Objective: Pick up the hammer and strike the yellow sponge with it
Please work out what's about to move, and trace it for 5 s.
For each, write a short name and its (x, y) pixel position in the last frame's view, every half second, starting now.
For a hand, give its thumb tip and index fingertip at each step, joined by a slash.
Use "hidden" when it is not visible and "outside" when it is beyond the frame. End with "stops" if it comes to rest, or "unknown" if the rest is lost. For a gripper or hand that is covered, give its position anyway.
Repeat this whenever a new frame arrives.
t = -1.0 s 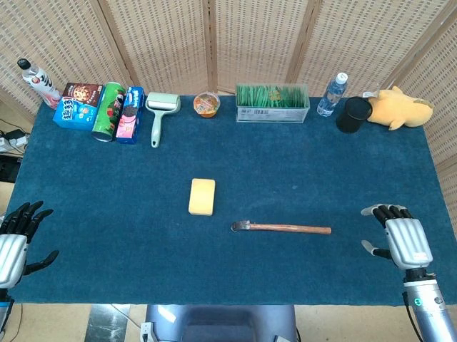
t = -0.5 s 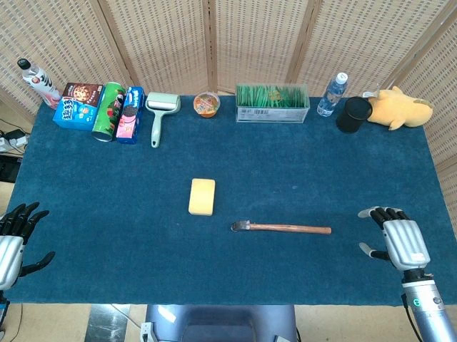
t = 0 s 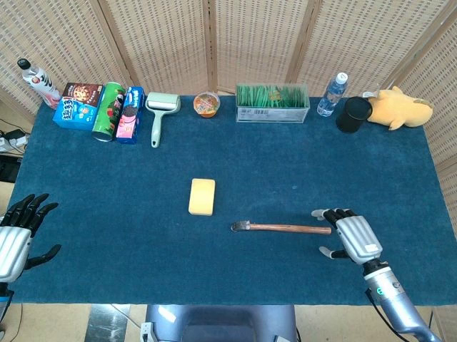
claw hammer with wooden handle: (279, 227) (279, 227) (280, 227) (280, 226) (266, 218) (241, 212) (243, 214) (234, 212) (226, 207) (230, 203) (241, 206)
left robot hand: (60, 245)/(57, 204) (60, 242)/(58, 200) (48, 239)/(43, 199) (31, 242)/(22, 201) (31, 243)/(22, 203) stops
right robot hand: (320, 248)/(312, 213) (296, 244)/(287, 210) (274, 236)/(269, 213) (264, 226)/(268, 220) (248, 218)/(256, 212) (226, 212)/(236, 206) (227, 215)/(231, 209) (215, 213)/(222, 207) (211, 207)/(221, 202) (214, 202)/(223, 196) (221, 207)/(228, 201)

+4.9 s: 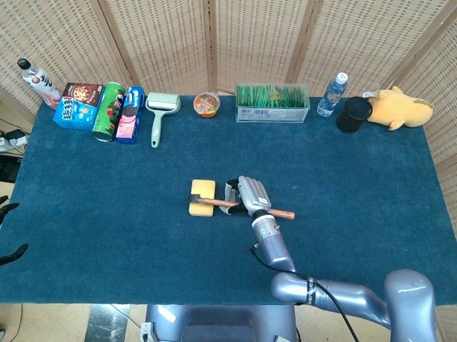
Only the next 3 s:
claw hammer with wooden handle: (241, 207) (242, 206) (254, 212) (275, 221) stops
left robot hand: (28, 244)/(19, 204) (29, 245)/(21, 204) (34, 245)/(26, 205) (39, 247)/(33, 205) (41, 245)/(34, 204) (39, 245)/(30, 204) (36, 249)/(29, 219)
right robot hand: (221, 207)/(228, 201) (225, 207)/(229, 200) (235, 212)/(243, 206) (256, 224)/(261, 217) (270, 223)/(258, 189) (297, 209)/(296, 194) (341, 223)/(346, 219)

